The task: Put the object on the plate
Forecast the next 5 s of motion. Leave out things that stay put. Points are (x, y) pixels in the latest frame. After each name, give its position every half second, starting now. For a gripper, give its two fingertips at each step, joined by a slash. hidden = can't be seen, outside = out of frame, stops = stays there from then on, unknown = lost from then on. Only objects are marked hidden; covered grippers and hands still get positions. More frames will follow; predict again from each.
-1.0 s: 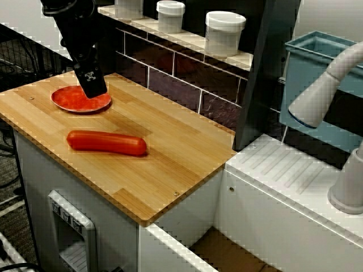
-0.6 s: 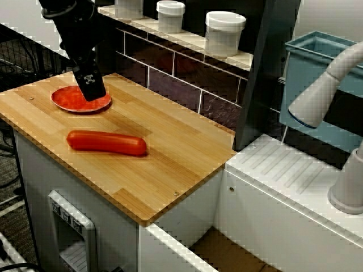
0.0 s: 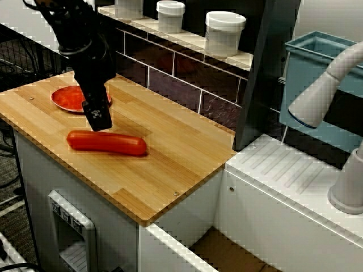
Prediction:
red toy sausage: (107, 143) (107, 143) (107, 143) (108, 142) (108, 143) (96, 117) (76, 79) (72, 72) (73, 82) (73, 91) (71, 91)
black robot gripper: (102, 129)/(99, 110) (103, 142)/(103, 122) (110, 148)/(110, 130) (112, 150)/(109, 136) (108, 152)/(105, 139) (97, 124)/(94, 112) (80, 86)/(73, 75) (76, 79)/(68, 70) (78, 86)/(68, 76) (79, 89)/(65, 78) (79, 95)/(65, 83)

